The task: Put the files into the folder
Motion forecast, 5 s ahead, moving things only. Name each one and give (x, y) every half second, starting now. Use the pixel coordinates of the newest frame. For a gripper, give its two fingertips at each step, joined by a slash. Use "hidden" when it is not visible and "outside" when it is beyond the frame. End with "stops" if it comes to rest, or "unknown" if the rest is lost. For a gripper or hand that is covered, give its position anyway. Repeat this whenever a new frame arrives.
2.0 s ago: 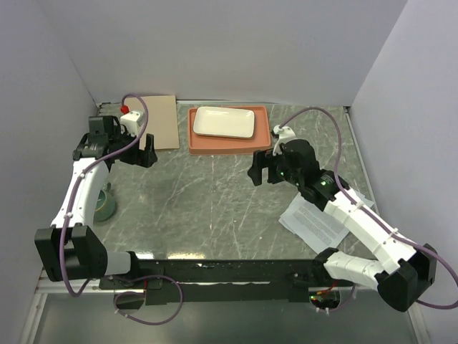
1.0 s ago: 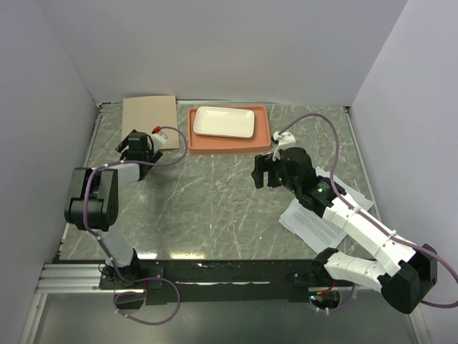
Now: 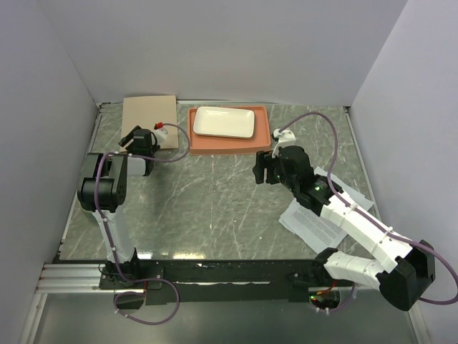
tan folder with metal clip: (150, 123) (148, 121) (150, 122) (155, 125) (147, 153) (147, 171) (147, 172) (159, 168) (179, 162) (212, 179) (207, 197)
robot's left gripper: (123, 139)/(136, 150) (126, 139)/(132, 144) (132, 141)/(132, 141) (125, 133)/(125, 133) (121, 159)/(121, 159) (125, 180)/(125, 180) (126, 181)/(126, 181) (127, 182)/(127, 182) (129, 181)/(132, 182) (116, 176)/(143, 185) (120, 166)/(146, 176)
robot's right gripper: (254, 169)/(272, 165) (256, 166)/(270, 163) (258, 166)/(269, 164) (260, 165)/(269, 164) (240, 176)/(255, 173) (208, 178)/(222, 182) (183, 186)/(195, 192) (183, 185)/(184, 186) (203, 173)/(203, 173) (241, 193)/(241, 193) (263, 225)/(263, 225)

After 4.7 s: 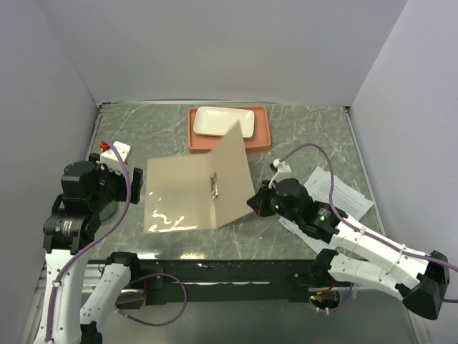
tan folder with metal clip: (205, 186) (208, 205) (213, 207) (215, 204) (215, 205) (215, 205) (214, 205) (213, 205) (211, 205) (208, 205) (205, 206)
robot's left gripper: (116, 172)/(143, 181) (125, 166)/(149, 176) (132, 163)/(154, 173) (137, 166)/(158, 175) (138, 167)/(159, 177) (137, 168)/(158, 179) (149, 185)/(166, 195) (148, 191)/(165, 202) (145, 180)/(163, 191) (144, 178)/(163, 189) (145, 186)/(163, 198)
robot's right gripper: (248, 202)/(248, 202) (267, 227)/(267, 227) (273, 229)/(273, 229) (269, 222)/(292, 231) (285, 200)/(309, 208) (282, 201)/(303, 207) (274, 205)/(295, 209) (264, 198)/(285, 200) (260, 197)/(280, 200) (251, 202)/(271, 204) (261, 200)/(283, 199)

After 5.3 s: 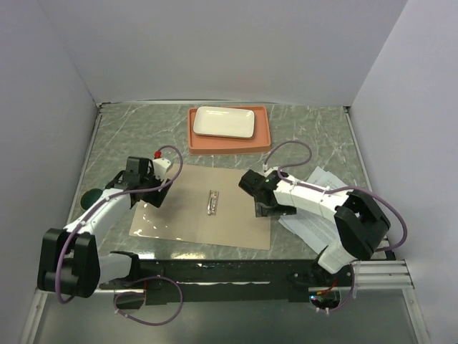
tan folder with metal clip: (205, 206) (205, 206) (205, 206) (205, 206) (205, 206) (205, 206) (205, 206) (205, 206) (205, 206) (208, 206) (216, 208)
printed white paper sheet: (328, 212) (328, 212) (328, 212) (328, 212) (321, 211) (271, 201) (253, 199) (253, 199) (253, 199) (253, 198) (255, 195)
printed white paper sheets: (324, 211) (324, 211) (324, 211) (324, 211) (317, 210) (267, 199) (249, 199) (249, 199) (249, 199) (252, 199) (258, 199)
robot's left gripper: (145, 189)/(162, 199) (145, 189)/(162, 199) (143, 189)/(161, 198) (143, 188)/(160, 198) (141, 190)/(158, 200) (139, 190)/(157, 200) (143, 186)/(160, 196) (181, 187)/(194, 200) (190, 192)/(202, 206) (197, 191)/(208, 205) (207, 195)/(217, 208)
robot's right gripper: (269, 214)/(291, 212) (274, 218)/(293, 217) (278, 218)/(293, 218) (284, 220)/(288, 220) (283, 219)/(283, 219) (237, 217)/(237, 217) (213, 230)/(233, 220) (271, 176)/(291, 180) (273, 181)/(287, 184) (275, 180)/(279, 181) (277, 179)/(277, 179)

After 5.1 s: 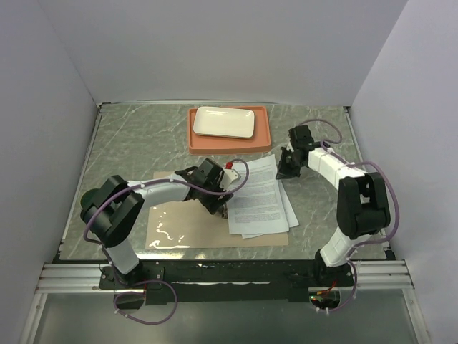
printed white paper sheet: (255, 195) (250, 192) (232, 186) (219, 193) (215, 206) (214, 207) (214, 207) (215, 207) (213, 200) (208, 184) (200, 179)
robot's left gripper: (208, 196)/(219, 210) (189, 169)/(206, 182) (161, 153)/(182, 163) (160, 158)/(179, 168) (182, 185)/(196, 200) (182, 187)/(196, 204) (182, 188)/(196, 205) (184, 188)/(198, 205) (181, 190)/(196, 206) (142, 167)/(162, 177) (133, 189)/(153, 198)
robot's right gripper: (277, 177)/(277, 177) (268, 170)/(268, 170) (237, 157)/(237, 157) (238, 175)/(238, 175) (237, 186)/(237, 186) (236, 197)/(242, 199) (234, 199)/(246, 201) (233, 202)/(241, 203) (231, 199)/(231, 199) (223, 171)/(223, 171) (210, 176)/(210, 176)

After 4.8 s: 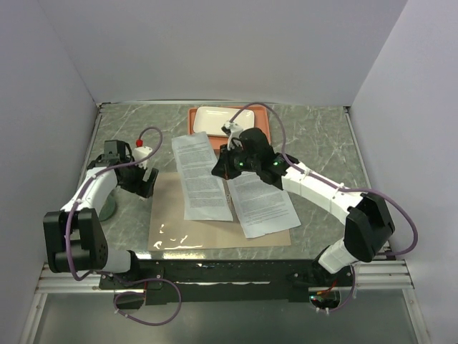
printed white paper sheet: (201, 177) (198, 184) (198, 190) (197, 194) (194, 196) (189, 200) (186, 203) (184, 204) (183, 206) (182, 208) (181, 210)
robot's left gripper: (133, 185)/(152, 194) (132, 194)/(152, 203) (128, 194)/(147, 205) (127, 206)/(144, 220) (127, 209)/(143, 224) (127, 209)/(143, 224) (128, 209)/(144, 224) (130, 209)/(146, 224) stops
robot's right gripper: (213, 172)/(213, 172) (208, 178)/(208, 178) (211, 186)/(211, 186) (210, 187)/(210, 187) (209, 188)/(209, 188) (204, 195)/(204, 195) (201, 195)/(201, 195) (199, 194)/(199, 194) (198, 200)/(198, 200) (195, 199)/(195, 199) (200, 203)/(200, 203)

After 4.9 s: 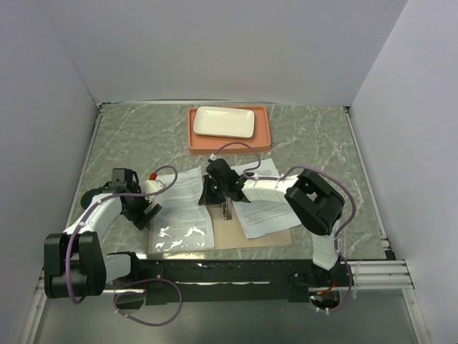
robot's left gripper: (132, 209)/(147, 225) (134, 210)/(149, 226) (134, 211)/(149, 226) (134, 211)/(149, 226) (134, 211)/(149, 227) (134, 210)/(149, 226) (131, 185)/(149, 199) (141, 179)/(159, 193) (142, 185)/(159, 198) stops
robot's right gripper: (199, 203)/(199, 203) (201, 205)/(201, 205) (199, 205)/(210, 207) (208, 216)/(215, 216) (208, 221)/(208, 221) (206, 221)/(206, 221) (205, 213)/(210, 213) (217, 203)/(228, 201) (219, 205)/(233, 203) (220, 209)/(230, 208) (222, 208)/(229, 209)

